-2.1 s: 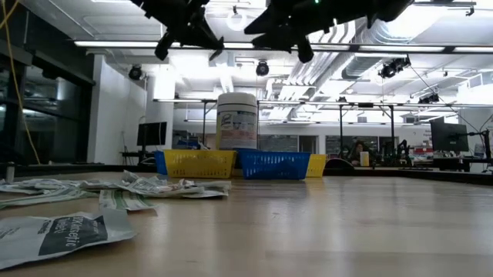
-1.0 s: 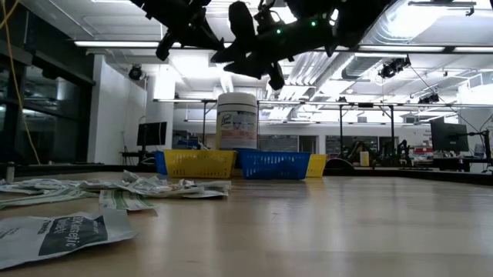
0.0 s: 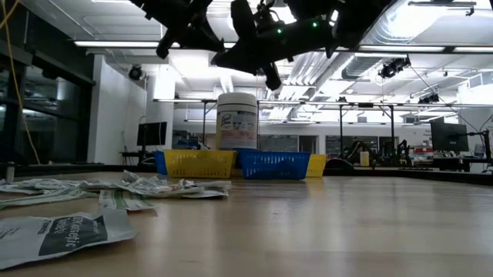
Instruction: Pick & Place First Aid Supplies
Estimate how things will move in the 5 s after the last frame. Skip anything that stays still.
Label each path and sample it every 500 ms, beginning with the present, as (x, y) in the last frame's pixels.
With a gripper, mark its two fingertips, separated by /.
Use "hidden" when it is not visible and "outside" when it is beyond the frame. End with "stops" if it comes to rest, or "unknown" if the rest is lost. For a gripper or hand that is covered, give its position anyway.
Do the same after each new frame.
small square wipe packet: (220, 50) (237, 69) (287, 109) (293, 133) hidden hidden hidden hidden hidden hidden hidden
robot's left gripper: (221, 49)/(222, 47) (201, 38)/(209, 31) (181, 44)/(189, 37) (180, 47)/(188, 39) (175, 53)/(184, 45) (176, 58)/(184, 51) (156, 96)/(165, 90) (149, 139)/(158, 134) (123, 170)/(135, 160) (119, 183)/(131, 171) (126, 186)/(137, 176)
robot's right gripper: (218, 62)/(218, 62) (236, 82)/(236, 82) (296, 118)/(296, 118) (303, 141)/(303, 141) (307, 151)/(307, 151) (306, 152)/(309, 151) (305, 124)/(309, 125) (304, 94)/(308, 97) stops

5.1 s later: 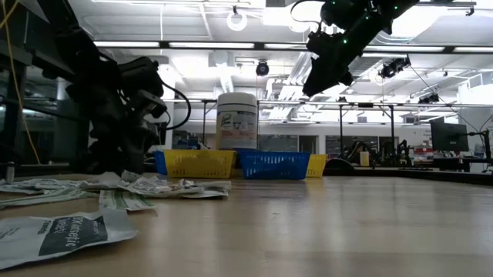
white wrapped bandage: (110, 181) (115, 179) (191, 131) (202, 134) (199, 146) (202, 146) (201, 145) hidden hidden hidden hidden
robot's left gripper: (129, 185)/(138, 178) (137, 181)/(137, 181) (185, 122)/(185, 122) (190, 128)/(190, 128) (184, 143)/(184, 143) (187, 140)/(193, 137) (183, 135)/(194, 131) (190, 125)/(199, 119) (158, 121)/(165, 115) (74, 155)/(81, 151) (31, 159)/(48, 153)
robot's right gripper: (304, 93)/(308, 95) (306, 95)/(310, 97) (315, 90)/(319, 93) stops

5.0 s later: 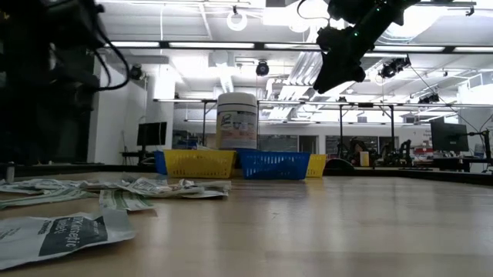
green-striped wrapped bandage: (52, 185) (52, 185) (52, 185) (52, 185) (52, 185) (52, 185) (52, 185) (53, 184) (55, 183) (56, 183) (63, 180)
robot's left gripper: (31, 159)/(48, 153) (4, 181)/(26, 173) outside/(23, 188) (3, 200)/(24, 190) (11, 197)/(34, 189) (13, 198)/(34, 189) (13, 198)/(34, 188) (10, 200)/(30, 190) (16, 200)/(34, 190) (16, 202)/(27, 197) (33, 188)/(33, 188)

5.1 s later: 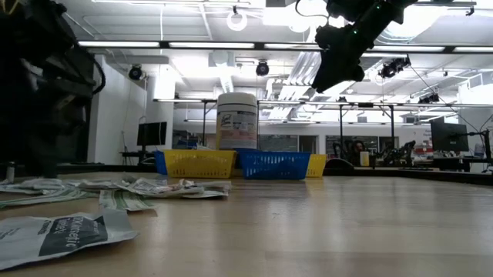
green-striped wrapped bandage: (65, 179) (127, 135) (162, 93) (186, 105) (197, 132) (203, 144) (206, 146) stops
robot's left gripper: (46, 178)/(46, 178) (104, 126)/(104, 126) (142, 89)/(142, 89) (170, 101)/(170, 101) (182, 127)/(182, 127) (194, 138)/(194, 138) (190, 147)/(190, 147) (188, 137)/(194, 134) (183, 130)/(189, 127) (138, 129)/(144, 123) (102, 155)/(105, 148)

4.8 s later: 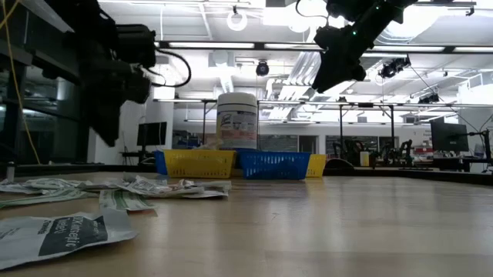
small white wipe packet: (135, 179) (135, 179) (134, 180) (133, 181) (133, 181) (131, 181) (126, 171) (153, 133) (173, 112) (177, 128) (176, 146)
robot's left gripper: (112, 144)/(115, 137) (107, 164)/(110, 158) (137, 169)/(135, 163) (128, 184)/(122, 179) (127, 187)/(121, 180) (124, 186)/(124, 186) (127, 170)/(127, 170) (161, 122)/(161, 122) (173, 105)/(173, 105) (174, 120)/(174, 120) (173, 139)/(173, 139)

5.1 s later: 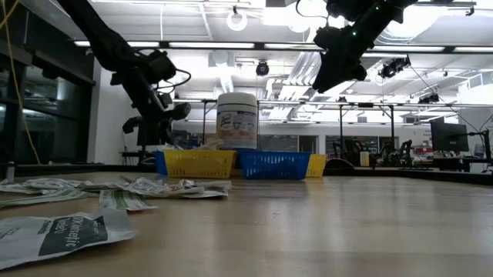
white and blue sachet: (48, 185) (48, 185) (48, 185) (48, 185) (48, 185) (48, 185) (48, 185) (53, 185) (56, 183) (56, 181) (91, 138)
robot's left gripper: (173, 143)/(173, 143) (173, 145)/(177, 144) (163, 143)/(167, 142) (108, 141)/(112, 139) (51, 141)/(58, 137) (27, 153)/(38, 148) (38, 162)/(58, 153) (46, 183)/(72, 172) (51, 182)/(67, 175) (55, 175)/(55, 175) (89, 126)/(89, 125)

